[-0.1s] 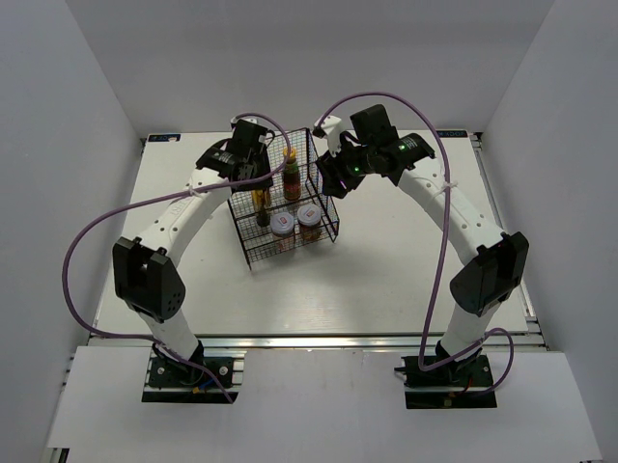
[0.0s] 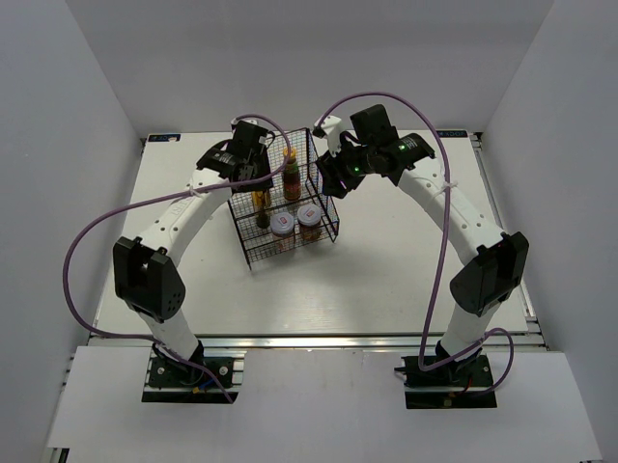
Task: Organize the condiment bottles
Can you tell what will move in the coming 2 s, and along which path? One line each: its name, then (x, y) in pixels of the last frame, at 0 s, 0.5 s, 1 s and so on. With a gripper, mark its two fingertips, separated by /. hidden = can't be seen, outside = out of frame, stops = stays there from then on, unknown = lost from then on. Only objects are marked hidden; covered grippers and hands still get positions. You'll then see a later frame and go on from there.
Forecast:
robot's left gripper: (251, 186)/(265, 184) (252, 185)/(267, 182) (248, 189)/(268, 186) (245, 193)/(270, 189) (237, 188)/(266, 183)

